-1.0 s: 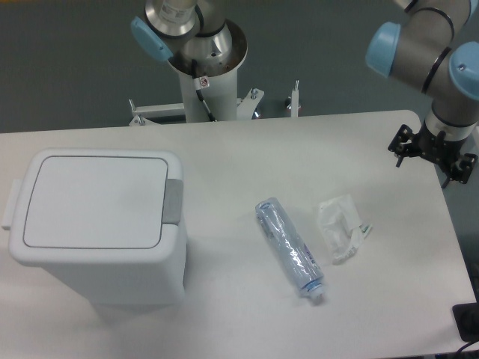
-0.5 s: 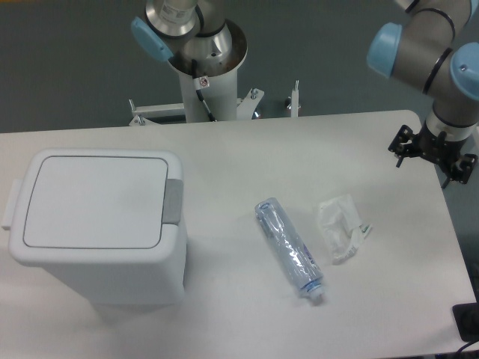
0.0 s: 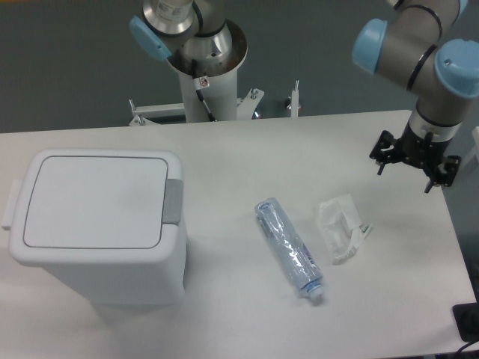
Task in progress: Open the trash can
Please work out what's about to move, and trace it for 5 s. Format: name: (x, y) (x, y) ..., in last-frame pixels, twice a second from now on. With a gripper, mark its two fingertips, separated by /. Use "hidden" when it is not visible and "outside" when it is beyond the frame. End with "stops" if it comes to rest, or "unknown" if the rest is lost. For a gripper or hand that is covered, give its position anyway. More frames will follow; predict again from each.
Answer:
white trash can with lid: (99, 223) (99, 223) (99, 223) (99, 223) (99, 223) (99, 223) (99, 223) (98, 223) (93, 214) stops
gripper: (428, 187)/(384, 170) (405, 204)/(359, 195) (385, 215)/(337, 206) (306, 212)/(256, 200) (257, 210)/(207, 198) (247, 216)/(195, 205) (237, 217)/(186, 207) (227, 211)/(176, 200) (236, 217)/(185, 207) (238, 216)/(186, 206) (323, 219)/(270, 216)

